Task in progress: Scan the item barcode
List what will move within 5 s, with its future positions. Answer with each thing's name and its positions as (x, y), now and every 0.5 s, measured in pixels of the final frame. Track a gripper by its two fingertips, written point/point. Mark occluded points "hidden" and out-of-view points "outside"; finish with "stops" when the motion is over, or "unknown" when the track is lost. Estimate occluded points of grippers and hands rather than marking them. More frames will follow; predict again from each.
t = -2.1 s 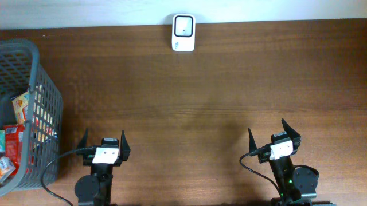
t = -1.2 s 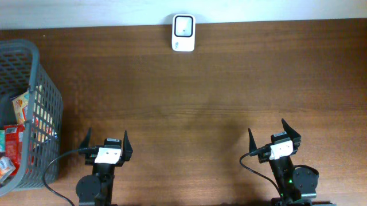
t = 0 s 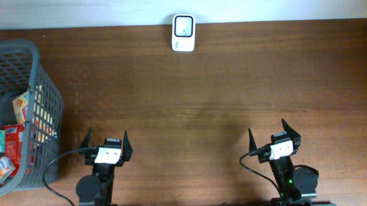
robot's left gripper: (92, 128)/(124, 131) (92, 128)/(124, 131) (92, 128)/(124, 131) (92, 128)/(124, 131) (91, 128)/(124, 131) (94, 127)/(127, 131) (99, 119)/(131, 128) (104, 88)/(136, 104) (117, 79)/(145, 98) (89, 74)/(123, 78) (74, 67)/(111, 66)

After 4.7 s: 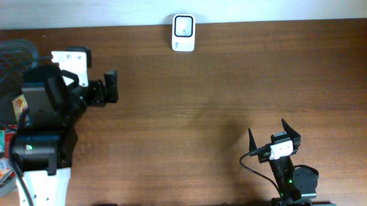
robot's left gripper: (78, 71)/(115, 72) (72, 67)/(109, 66) (64, 60)/(103, 59) (30, 55)/(72, 47) outside outside outside/(4, 108) outside/(18, 118) (9, 143)/(34, 126) (12, 142)/(39, 128) (10, 149)/(35, 139)

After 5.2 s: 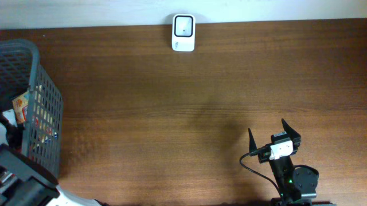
red snack packet: (16, 148) (16, 148) (35, 126) (83, 72) (167, 81) (182, 90) stops
robot's left gripper: (9, 151)/(34, 140) (20, 146)/(29, 142) (12, 131)/(12, 131) (19, 45)/(20, 45) (168, 70)/(168, 71) (166, 55)/(190, 68) outside/(28, 47) outside/(13, 85) (2, 107)/(30, 93) (21, 115)/(46, 105) (34, 114)/(37, 113)

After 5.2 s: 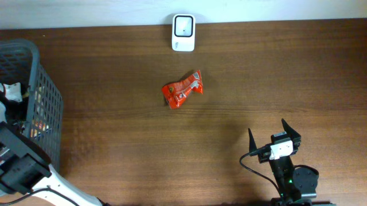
yellow snack bag: (33, 113) (76, 88) (129, 76) (144, 84) (159, 93) stops
teal tissue pack: hidden hidden (2, 141) hidden hidden hidden hidden hidden hidden hidden (103, 59)
robot's left gripper: (34, 114)/(37, 113) outside (129, 72)/(132, 72) (140, 79)/(166, 80) outside/(27, 55) outside/(7, 111) outside/(21, 126) outside/(16, 137) (7, 142)/(7, 142) outside (120, 80)/(120, 80)

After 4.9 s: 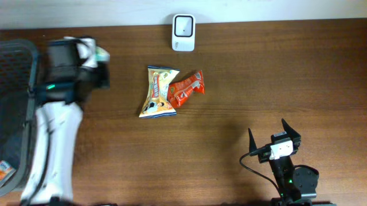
teal tissue pack: (100, 55) (114, 71) (127, 86) (137, 98) stops
orange tissue pack: (3, 172) hidden hidden hidden hidden hidden hidden (73, 47) (144, 64) (182, 83) (213, 98)
robot's left gripper: (102, 70)/(102, 70) (129, 100)/(146, 97) (24, 58)/(50, 43) outside/(9, 132) outside/(12, 154) (5, 171)/(7, 168) (0, 125)/(0, 125) (84, 49)/(84, 49) (201, 81)/(201, 81) (212, 97)/(218, 101) (186, 66)/(210, 81)

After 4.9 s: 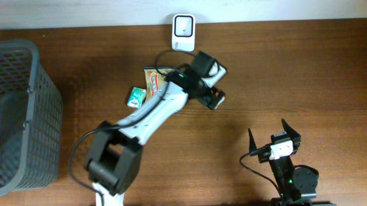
robot's left gripper: (199, 81)/(220, 97) (72, 53)/(108, 52) outside/(30, 68) stops
robot's right gripper: (250, 129)/(281, 120) (250, 129)/(281, 120) (250, 129)/(281, 120) (250, 129)/(281, 120) (251, 128)/(281, 119) (248, 121)/(279, 106) (215, 96)/(236, 76) (199, 109)/(212, 93) (205, 108)/(215, 95) (209, 104)/(216, 95) (210, 103)/(214, 98)

